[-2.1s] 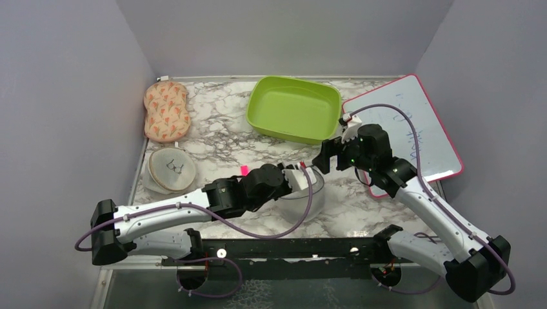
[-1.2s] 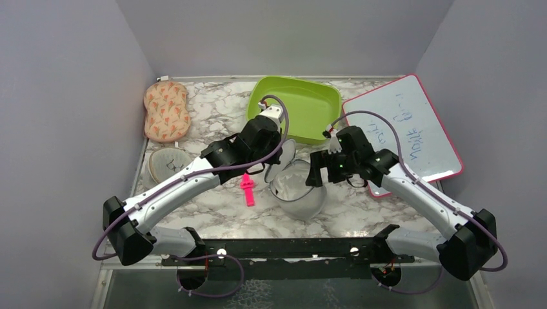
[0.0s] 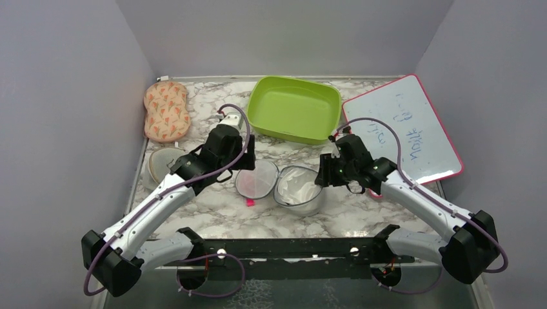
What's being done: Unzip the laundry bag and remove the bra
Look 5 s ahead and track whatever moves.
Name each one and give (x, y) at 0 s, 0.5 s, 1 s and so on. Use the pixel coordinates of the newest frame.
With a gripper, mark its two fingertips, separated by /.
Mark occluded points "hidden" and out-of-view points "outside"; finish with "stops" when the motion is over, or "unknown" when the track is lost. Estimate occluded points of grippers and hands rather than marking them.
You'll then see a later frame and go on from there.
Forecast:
white bra: (298, 188) (298, 188) (298, 188) (300, 189) (301, 190) (301, 190) (300, 190) (300, 190) (301, 183) (303, 153) (302, 97)
robot's left gripper: (232, 155)/(254, 157) (280, 172)/(294, 182) (287, 171)/(299, 181) (297, 178)/(302, 182) (292, 174)/(301, 182) (292, 179)/(297, 183) (297, 182)/(301, 186) (296, 185)/(298, 187) (293, 185)/(295, 186) (296, 148)/(298, 149) (282, 85)/(285, 85)
robot's right gripper: (316, 182)/(326, 180) (317, 179)/(321, 178) (316, 180)/(319, 179) (315, 180)/(318, 179) (315, 179)/(317, 179) (314, 180)/(316, 179) (313, 180)/(315, 180) (312, 180)/(315, 180) (314, 176)/(316, 175) stops

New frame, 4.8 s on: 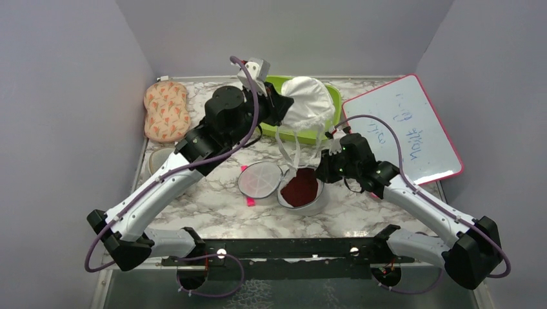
white bra: (306, 108) (299, 81) (312, 83) (304, 88) (296, 103) (293, 109) (295, 111) (295, 110) (295, 109) (302, 109) (304, 105)
robot's left gripper: (290, 97)/(292, 98) (293, 73)/(294, 72) (307, 73)/(309, 72) (296, 76)/(297, 75) (267, 102)/(283, 97) (264, 124)/(284, 126) (282, 98)/(296, 99) (278, 108)/(297, 112) (279, 97)/(292, 98) (298, 97)/(299, 98) (307, 76)/(308, 76)

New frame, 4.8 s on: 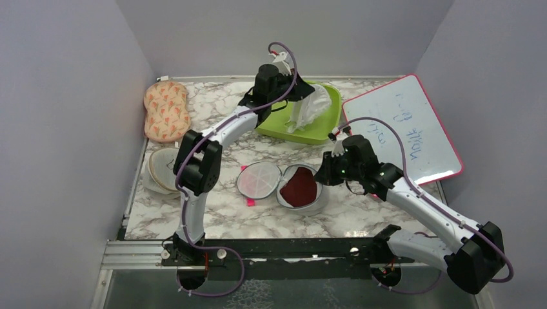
white bra: (311, 107) (292, 101) (280, 103) (276, 105) stops
green plastic tray: (297, 111) (290, 103) (287, 103) stops
robot's left gripper: (310, 87)/(312, 87) (282, 89)/(286, 87) (265, 71)/(278, 68) (264, 102)/(281, 101) (293, 159)/(304, 166) (298, 171)/(308, 179) (296, 176)/(306, 184) (291, 173)/(304, 184) (295, 179)/(302, 184) (300, 179)/(302, 180) (299, 179)/(300, 180)

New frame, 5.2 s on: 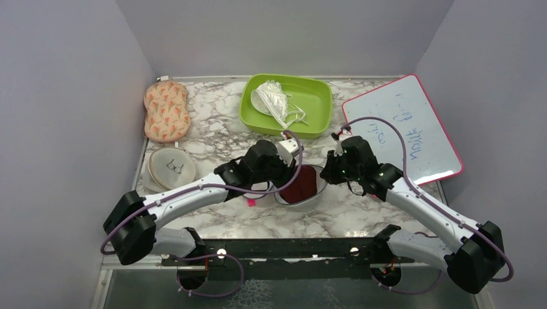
dark red bra: (298, 184) (299, 170) (294, 140) (303, 109) (325, 88) (329, 87) (304, 100) (300, 100) stops
robot's left gripper: (297, 176)/(298, 177) (296, 163)/(298, 164) (284, 131)/(286, 131) (286, 99)/(287, 100) (313, 75)/(314, 76) (317, 78)/(318, 78) (293, 94)/(294, 94) (283, 93)/(290, 93) (265, 92)/(283, 94) (242, 162)/(260, 160) (237, 181)/(245, 176)

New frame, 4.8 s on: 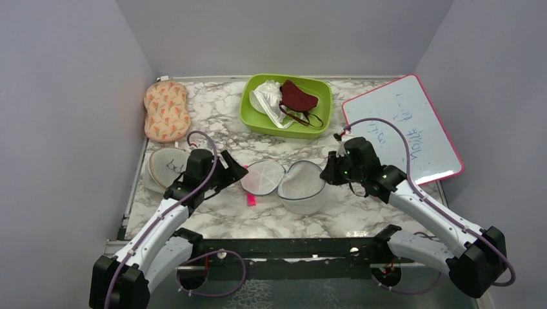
white mesh laundry bag: (288, 185) (288, 185) (288, 185) (289, 183) (291, 172) (298, 175) (301, 180) (301, 182) stops
robot's left gripper: (234, 178)/(247, 171) (239, 185)/(245, 180) (244, 184)/(248, 181) (245, 177)/(246, 176) (251, 141)/(252, 141) (290, 153)/(291, 156) (306, 176)/(307, 178) (305, 196)/(306, 199) (304, 202)/(304, 204) (304, 183)/(312, 210) (312, 164)/(319, 194)
robot's right gripper: (321, 175)/(323, 175) (321, 175)/(324, 175) (321, 176)/(324, 175) (321, 176)/(324, 176) (321, 175)/(323, 175) (320, 167)/(323, 167) (338, 151)/(354, 149) (342, 147)/(360, 146) (340, 150)/(357, 148) (335, 153)/(357, 150) (332, 157)/(357, 149)

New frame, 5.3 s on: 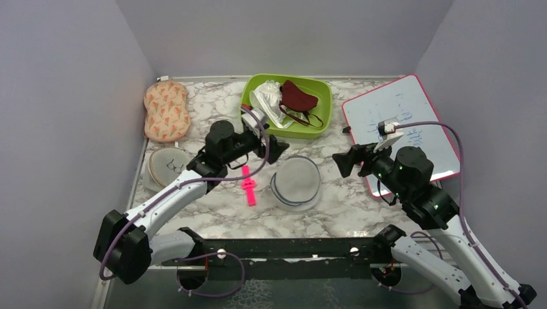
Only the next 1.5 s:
robot's left gripper: (271, 125)/(290, 144) (198, 78)/(229, 82) (168, 61)/(210, 72) unknown
robot's right gripper: (334, 154)/(359, 146) (344, 128)/(374, 122) (381, 101)/(418, 97) unknown

